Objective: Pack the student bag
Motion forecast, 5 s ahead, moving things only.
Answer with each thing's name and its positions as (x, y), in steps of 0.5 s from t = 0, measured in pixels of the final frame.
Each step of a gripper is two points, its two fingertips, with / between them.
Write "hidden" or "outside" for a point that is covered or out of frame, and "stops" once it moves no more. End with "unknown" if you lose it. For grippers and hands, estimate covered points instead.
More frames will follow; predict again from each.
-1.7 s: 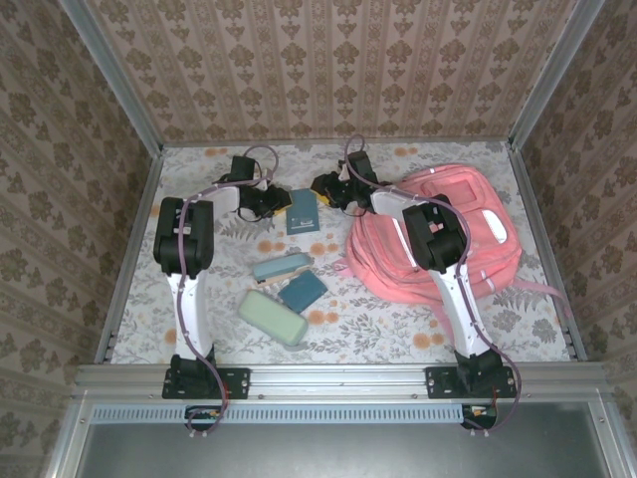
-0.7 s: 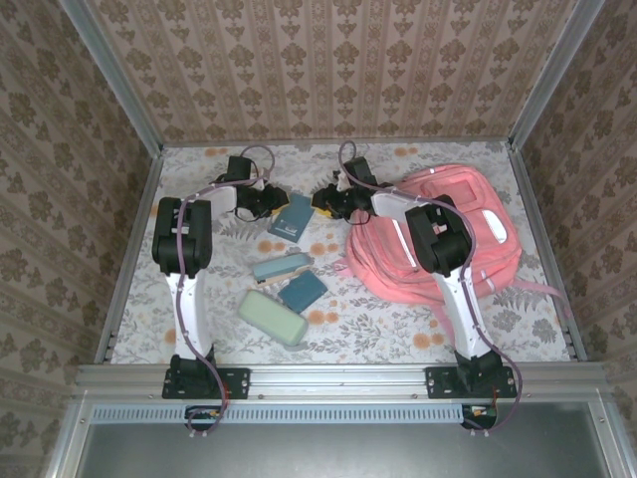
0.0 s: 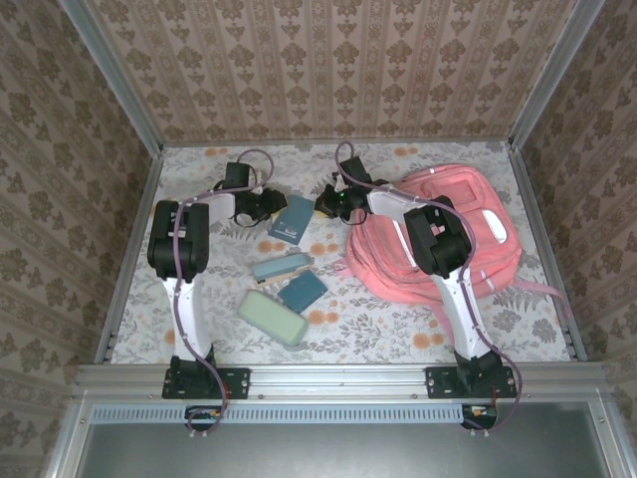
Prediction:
teal book: (292, 219) (294, 221) (296, 220) (298, 217) (297, 211) (297, 205) (299, 205) (300, 208) (300, 208) (299, 200) (294, 177)
robot's left gripper: (283, 210)/(288, 206) (275, 219)/(282, 214) (275, 238)/(283, 232) (280, 237)/(287, 231) (275, 236)/(285, 228) (273, 226)/(284, 211) (283, 215)/(287, 209) (282, 210)/(282, 210) (281, 208)/(281, 208) (277, 222)/(286, 204) (274, 209)/(283, 191)
robot's right gripper: (314, 211)/(314, 211) (306, 204)/(315, 210) (301, 238)/(314, 245) (301, 233)/(307, 238) (305, 225)/(306, 227) (300, 217)/(301, 218) (302, 215)/(303, 216) (301, 214)/(309, 221) (308, 218)/(311, 221) (309, 213)/(310, 214) (306, 196)/(306, 196)

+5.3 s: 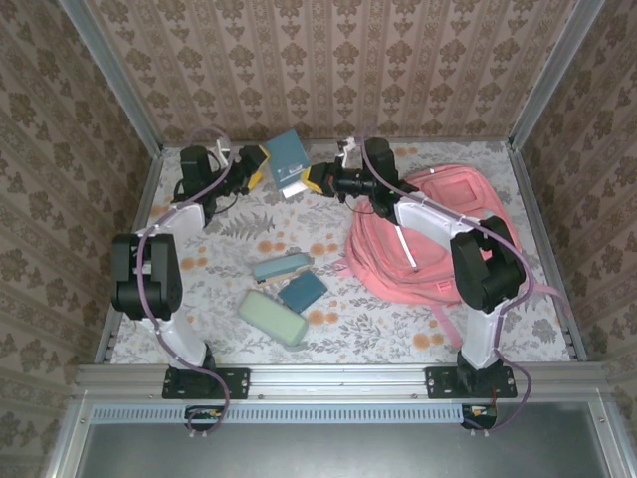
teal book: (287, 161) (285, 154) (285, 155) (285, 157) (287, 159) (289, 161) (292, 164) (294, 167) stops
robot's left gripper: (261, 174)/(269, 156) (281, 163)/(284, 149) (284, 160)/(284, 158) (282, 161)/(282, 159) (287, 168)/(286, 165) (291, 170)/(290, 167) (292, 170)/(291, 168) stops
robot's right gripper: (302, 178)/(302, 179) (301, 172)/(302, 173) (304, 171)/(313, 184) (350, 187)/(368, 195) (336, 196)/(356, 201) (322, 185)/(339, 194) (322, 169)/(336, 181) (327, 161)/(335, 176) (317, 157)/(323, 172) (318, 164)/(324, 179) (311, 171)/(317, 186)

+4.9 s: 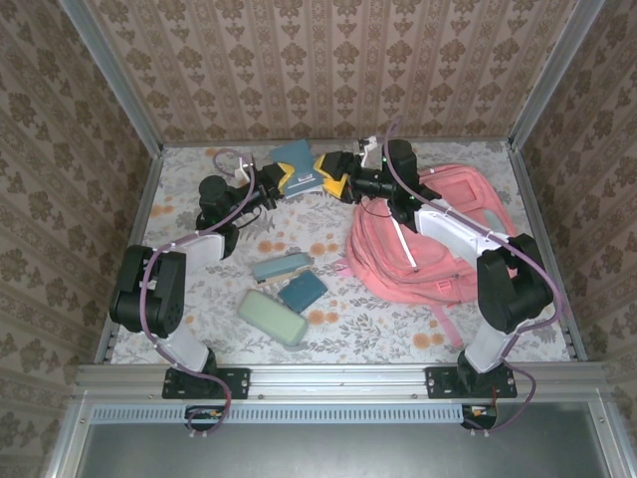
teal book: (297, 168) (296, 168) (295, 169) (293, 176) (291, 185) (295, 197) (302, 211) (354, 214) hidden hidden (389, 233)
pink backpack: (434, 235) (434, 235) (434, 235) (434, 235) (434, 235) (426, 234) (413, 233) (406, 223) (403, 220) stops
robot's left gripper: (294, 173)/(293, 170) (295, 173)/(294, 171) (293, 174)/(292, 171) (291, 183)/(291, 180) (289, 189)/(289, 186) (287, 198)/(287, 196) (299, 216)/(300, 214) (350, 221)/(352, 219) (398, 219)/(400, 217) (392, 230)/(410, 220) (358, 219)/(382, 210)
robot's right gripper: (314, 167)/(321, 182) (309, 172)/(315, 187) (321, 166)/(325, 181) (349, 176)/(362, 187) (379, 242)/(400, 238) (388, 251)/(392, 249) (387, 217)/(387, 217) (399, 193)/(399, 193) (398, 185)/(398, 185) stops

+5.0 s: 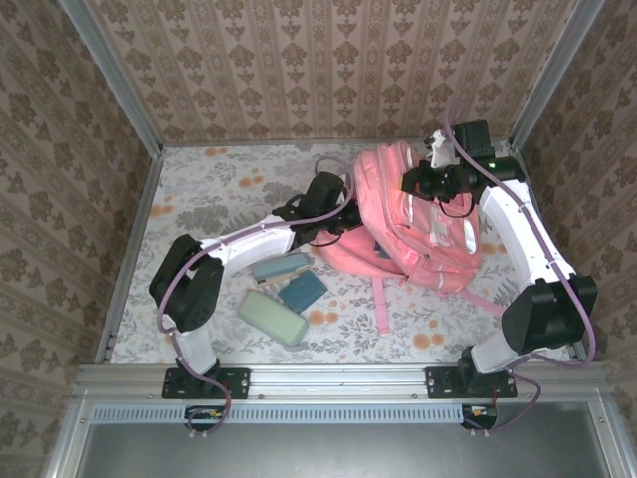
light blue pencil case: (282, 268) (282, 268) (282, 268) (282, 268) (282, 268) (281, 267) (279, 262) (277, 259) (277, 259) (280, 255) (300, 225)
robot's left gripper: (358, 220)/(381, 210) (381, 229)/(389, 226) (373, 234)/(392, 227) (307, 213)/(328, 205) (265, 248)/(290, 250) (261, 265)/(285, 277) (264, 257)/(284, 272) (268, 257)/(280, 266) (277, 266)/(284, 271) (279, 267)/(279, 267) (305, 228)/(305, 228)
robot's right gripper: (401, 187)/(401, 187) (401, 187)/(401, 187) (396, 185)/(396, 185) (385, 185)/(385, 185) (382, 192)/(382, 192) (382, 192)/(382, 192) (380, 193)/(380, 193) (379, 195)/(379, 195) (380, 195)/(380, 195) (381, 194)/(381, 194) (390, 183)/(390, 183)

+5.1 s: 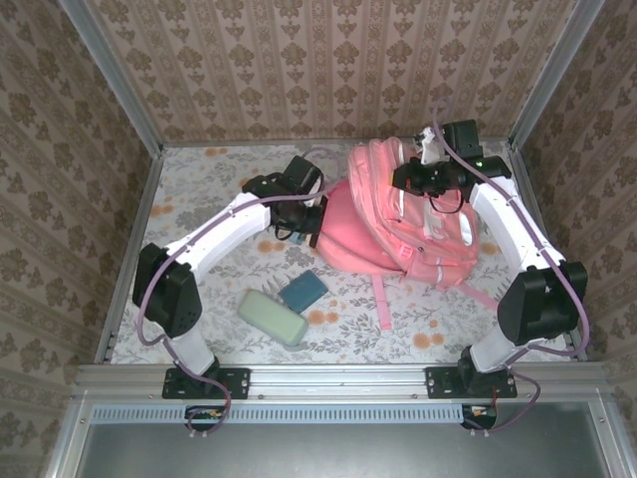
light blue pencil case: (304, 219) (356, 212) (368, 217) (366, 217) (370, 222) stops
pale green case: (273, 318) (273, 318) (273, 318) (273, 318) (273, 318) (273, 318) (273, 318) (272, 311) (269, 278) (305, 244) (341, 218)
robot's left gripper: (313, 226)/(313, 226) (365, 216)/(365, 216) (365, 217)/(384, 215) (303, 227)/(337, 216) (270, 286)/(304, 265) (270, 326)/(300, 300) (271, 336)/(298, 308) (274, 339)/(295, 317) (265, 299)/(284, 285) (300, 232)/(322, 228) (338, 224)/(358, 225)
robot's right gripper: (391, 182)/(391, 182) (390, 179)/(390, 179) (392, 181)/(392, 181) (393, 183)/(393, 183) (396, 191)/(396, 191) stops

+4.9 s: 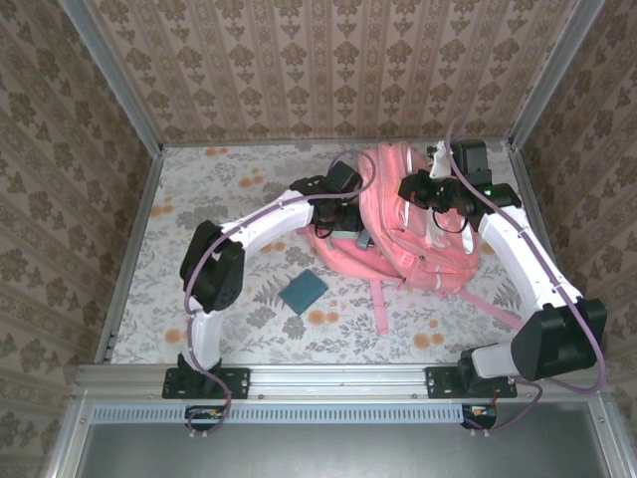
dark teal wallet: (303, 292) (303, 292) (303, 292) (303, 292) (306, 297) (304, 288) (316, 269) (341, 250) (366, 232) stops
robot's left gripper: (336, 224)/(356, 224) (331, 227)/(360, 232) (306, 231)/(340, 238) (291, 273)/(322, 285) (295, 288)/(324, 305) (296, 286)/(314, 297) (318, 232)/(336, 237) (350, 222)/(373, 223) (330, 213)/(362, 212) (307, 208)/(327, 210) (309, 210)/(310, 210)
robot's right gripper: (399, 190)/(399, 190) (400, 189)/(400, 189) (397, 188)/(397, 188) (394, 188)/(394, 188) (394, 188)/(394, 188) (394, 188)/(394, 188) (394, 188)/(394, 188) (393, 188)/(393, 188) (392, 189)/(392, 189) (391, 189)/(391, 189) (385, 181)/(385, 181)

